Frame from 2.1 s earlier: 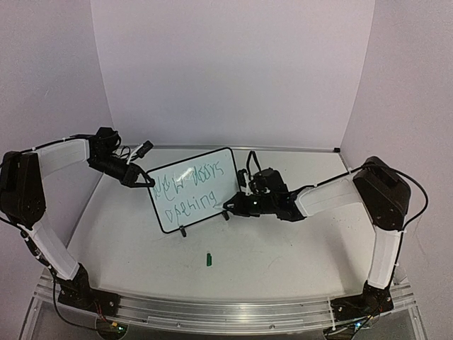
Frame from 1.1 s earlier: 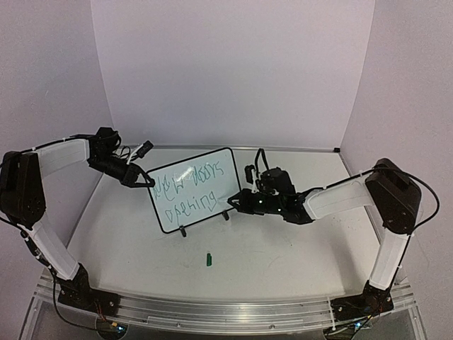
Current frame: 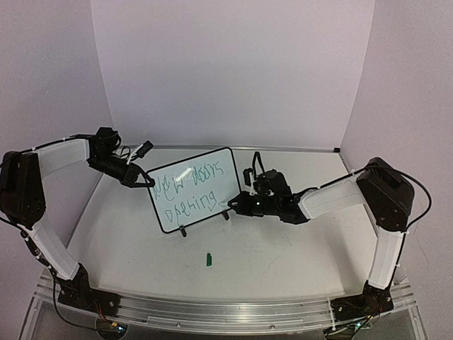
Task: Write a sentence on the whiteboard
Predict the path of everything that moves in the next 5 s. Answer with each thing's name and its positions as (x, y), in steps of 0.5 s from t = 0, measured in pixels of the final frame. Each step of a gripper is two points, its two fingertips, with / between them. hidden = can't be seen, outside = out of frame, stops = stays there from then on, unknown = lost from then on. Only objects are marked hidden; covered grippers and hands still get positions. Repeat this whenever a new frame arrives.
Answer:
white marker pen: (236, 204) (241, 194) (248, 186) (259, 190) (270, 195) (273, 202) (274, 207) (273, 207) (273, 207) (273, 209) (272, 213)
left gripper: (154, 185)/(154, 181) (153, 186)/(153, 182) (152, 185)/(152, 181) (152, 171)/(152, 168) (163, 174)/(164, 171) (206, 232)/(206, 228) (211, 257)/(213, 252) (210, 263)/(214, 259) (208, 265)/(212, 263) (207, 265)/(210, 263) (208, 261)/(211, 258)
right gripper: (228, 205)/(228, 203) (233, 195)/(233, 192) (239, 187)/(239, 184) (250, 190)/(250, 187) (259, 196)/(259, 193) (263, 203)/(263, 200) (264, 208)/(264, 205) (264, 208)/(264, 205) (263, 208)/(263, 206) (263, 210)/(263, 207) (263, 215)/(263, 212)

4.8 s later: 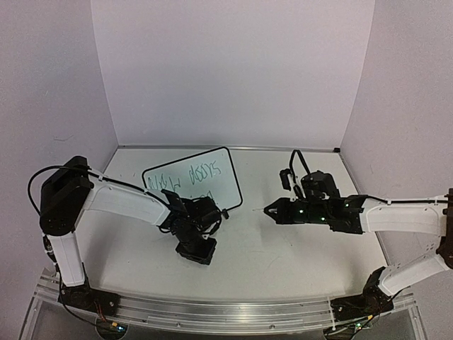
white marker pen: (273, 210) (269, 217) (260, 232) (253, 236) (247, 240) (245, 242) (243, 244) (241, 246) (241, 248) stops
green marker cap: hidden (213, 249) (218, 251) (219, 254) (219, 256) (220, 257) (221, 257) (222, 259) (223, 260) (225, 262) (227, 262)
left gripper: (207, 265)/(210, 263) (210, 255)/(212, 251) (214, 258)/(216, 254) (215, 260)/(217, 256) (215, 263)/(217, 258) (216, 263)/(218, 259) (217, 263)/(218, 259) (217, 265)/(219, 261) (218, 266)/(221, 262) (220, 267)/(222, 263) (222, 268)/(224, 263)
right gripper: (263, 212)/(263, 209) (263, 219)/(263, 215) (257, 233)/(257, 229) (250, 238)/(249, 234) (245, 242)/(244, 238) (244, 244)/(243, 240) (242, 245)/(241, 241) (241, 248)/(239, 244) (239, 251)/(237, 247) stops

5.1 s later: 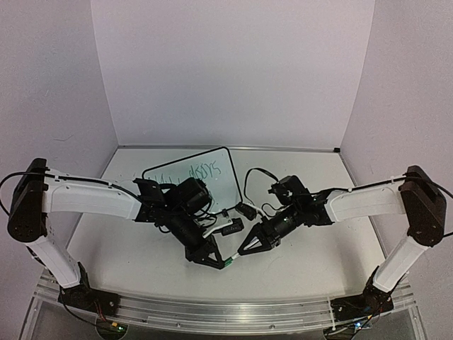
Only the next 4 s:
white marker pen: (242, 251) (243, 251) (245, 246) (258, 219) (271, 216) (272, 229) (272, 232) stops
green marker cap: (227, 262) (229, 263) (232, 255) (244, 225) (257, 219) (256, 226) (255, 230) stops
left gripper: (222, 268)/(224, 263) (224, 268)/(226, 264) (224, 263)/(226, 258) (221, 236)/(222, 231) (206, 213)/(207, 208) (199, 179)/(200, 175) (154, 145)/(152, 139) (110, 174)/(104, 161) (108, 203)/(102, 186)
right gripper: (240, 254)/(238, 250) (241, 255)/(238, 251) (243, 249)/(241, 245) (256, 221)/(255, 218) (267, 213)/(268, 210) (275, 204)/(277, 200) (303, 184)/(306, 184) (332, 179)/(336, 176) (340, 196)/(342, 181)

